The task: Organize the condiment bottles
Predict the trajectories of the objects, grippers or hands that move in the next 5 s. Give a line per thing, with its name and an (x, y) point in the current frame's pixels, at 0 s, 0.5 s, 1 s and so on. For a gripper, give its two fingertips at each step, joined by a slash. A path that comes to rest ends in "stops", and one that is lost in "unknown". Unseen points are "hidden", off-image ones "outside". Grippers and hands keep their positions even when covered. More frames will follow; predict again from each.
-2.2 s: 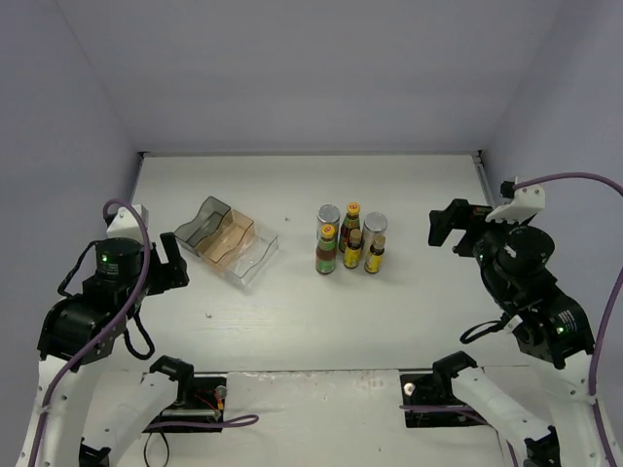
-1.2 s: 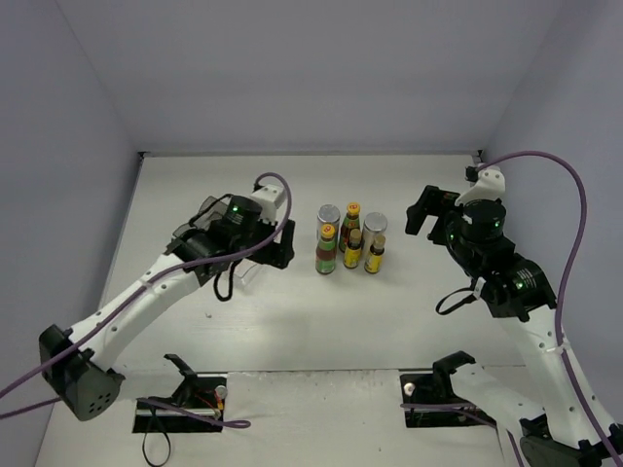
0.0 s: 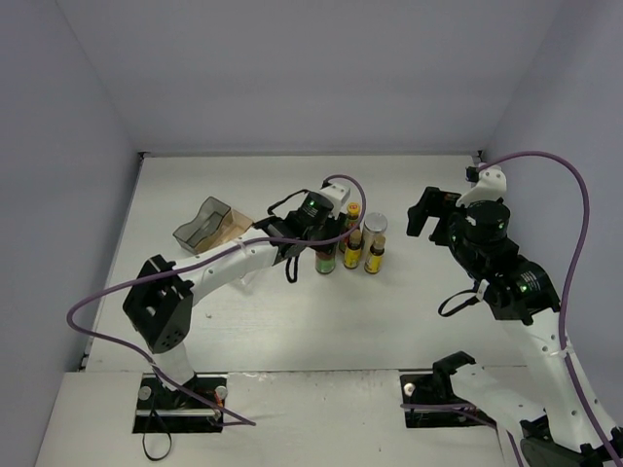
yellow-capped sauce bottle: (326, 250) (263, 195) (211, 184) (209, 188) (210, 190) (211, 199) (213, 195) (216, 198) (216, 197) hidden (216, 197)
left gripper: (340, 220)/(323, 218) (271, 161)/(254, 159) (217, 151)/(200, 153) (213, 158)/(196, 160) (212, 161)/(196, 163) (213, 169)/(197, 171) (215, 166)/(199, 168) (218, 158)/(197, 160) (232, 135)/(199, 135) (316, 155)/(284, 148) (369, 191)/(342, 185)
right gripper: (412, 234)/(439, 243) (410, 234)/(438, 242) (406, 233)/(434, 241) (406, 234)/(434, 242) (406, 236)/(434, 243) (405, 238)/(433, 244) (405, 239)/(433, 246) (404, 241)/(432, 247) (405, 242)/(433, 248) (409, 245)/(437, 251) (413, 249)/(441, 255)

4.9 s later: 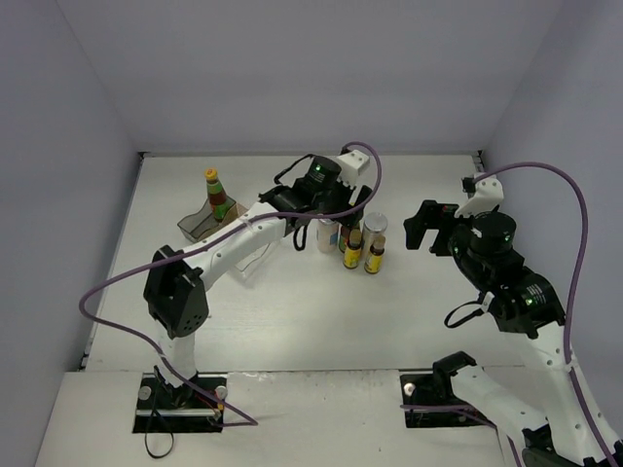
yellow-capped sauce bottle: (349, 229) (349, 229) (349, 229) (349, 229) (349, 218) (327, 176) (251, 179) (180, 197) (192, 204) (196, 213) (196, 213)
left gripper: (367, 191)/(340, 184) (376, 193)/(347, 188) (370, 197)/(348, 194) (365, 201)/(348, 198) (365, 190)/(349, 187) (340, 150)/(324, 147) (263, 146)/(246, 144) (184, 160)/(168, 163) (194, 170)/(177, 172) (196, 180)/(178, 182) (218, 169)/(188, 170)

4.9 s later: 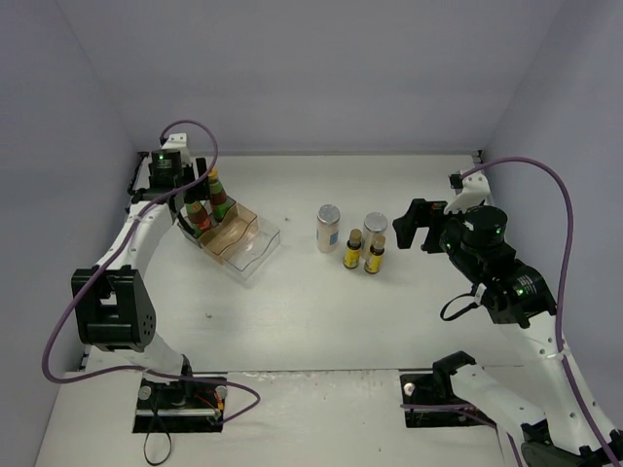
silver-lidded shaker jar: (328, 229) (328, 229) (328, 229) (327, 228) (325, 228) (323, 228) (323, 228) (317, 229) (276, 201) (231, 187) (234, 204)
left gripper: (202, 172)/(172, 175) (261, 158)/(229, 156) (335, 184)/(306, 179) (347, 189)/(318, 183) (351, 190)/(322, 185) (350, 190)/(321, 186) (348, 196)/(320, 191) (341, 197)/(313, 193) (293, 167)/(266, 165) (243, 150)/(216, 150) (247, 167)/(220, 167)

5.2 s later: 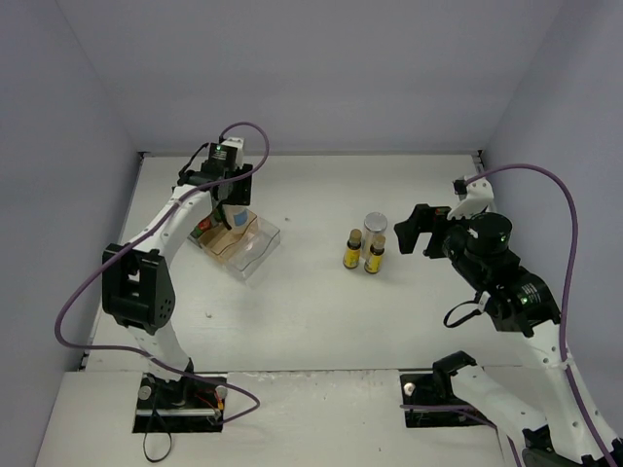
silver-lidded shaker jar: (373, 235) (373, 235) (373, 235) (373, 235) (373, 235) (361, 228) (325, 205) (287, 253) (279, 271) stops
left gripper: (248, 173)/(222, 173) (250, 178)/(224, 178) (249, 169)/(219, 169) (228, 156)/(196, 156) (222, 180)/(190, 180) (219, 186)/(187, 186) (218, 194)/(185, 194) (216, 206)/(184, 206) (220, 218)/(188, 217) (229, 225)/(197, 223) (251, 228)/(220, 226)
right gripper: (405, 252)/(433, 257) (403, 252)/(431, 257) (391, 239)/(419, 243) (372, 221)/(397, 225) (357, 224)/(384, 229) (347, 222)/(372, 225) (318, 214)/(339, 210) (284, 264)/(303, 254) (273, 280)/(295, 267) (278, 276)/(302, 260) (317, 242)/(343, 232)

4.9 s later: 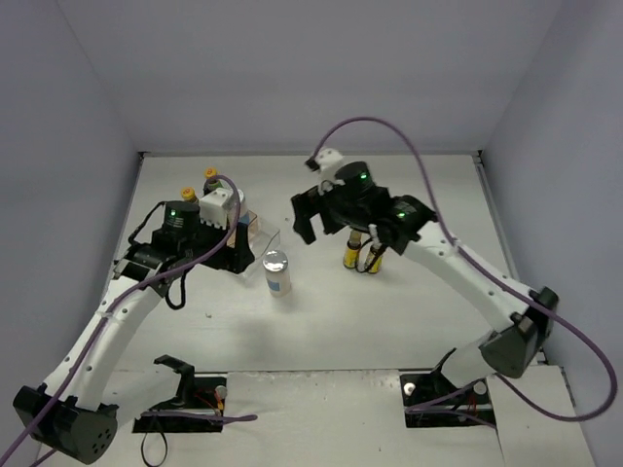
silver-lidded shaker jar: (277, 273) (277, 273) (277, 273) (263, 272) (217, 225) (211, 218) (214, 233) stops
left gripper: (242, 226)/(211, 224) (284, 239)/(254, 233) (293, 238)/(265, 234) (284, 235)/(257, 231) (230, 185)/(203, 185) (219, 176)/(192, 177) (223, 191)/(197, 192) (228, 192)/(197, 193) (251, 169)/(219, 167) (330, 205)/(301, 199) (355, 214)/(328, 208)
right gripper: (309, 242)/(334, 232) (352, 241)/(379, 235) (357, 248)/(384, 243) (359, 248)/(385, 243) (360, 249)/(387, 243) (364, 253)/(391, 248) (365, 257)/(392, 252) (364, 260)/(391, 254) (374, 246)/(402, 244) (403, 233)/(431, 237) (408, 238)/(437, 243)

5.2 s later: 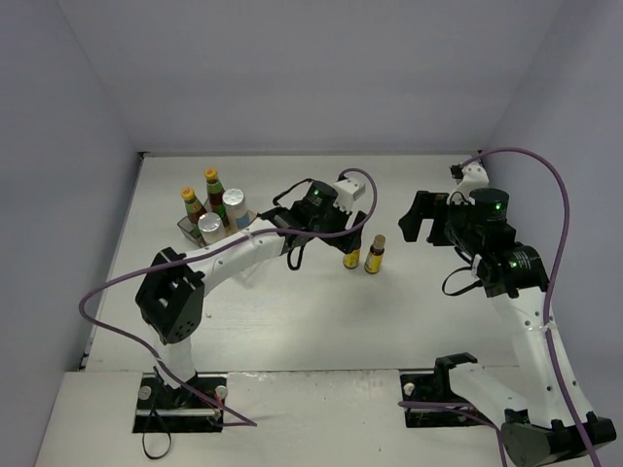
small yellow-labeled bottle: (352, 249) (351, 249) (324, 233) (273, 209) (257, 218) (258, 225) (262, 227) (262, 227) (262, 227) hidden (262, 227)
left gripper: (361, 216)/(334, 210) (359, 220)/(344, 218) (333, 205)/(318, 203) (283, 180)/(267, 178) (267, 186)/(251, 186) (264, 193)/(249, 193) (269, 194)/(252, 194) (275, 181)/(251, 179) (282, 168)/(250, 164) (359, 214)/(330, 205) (383, 230)/(355, 220)

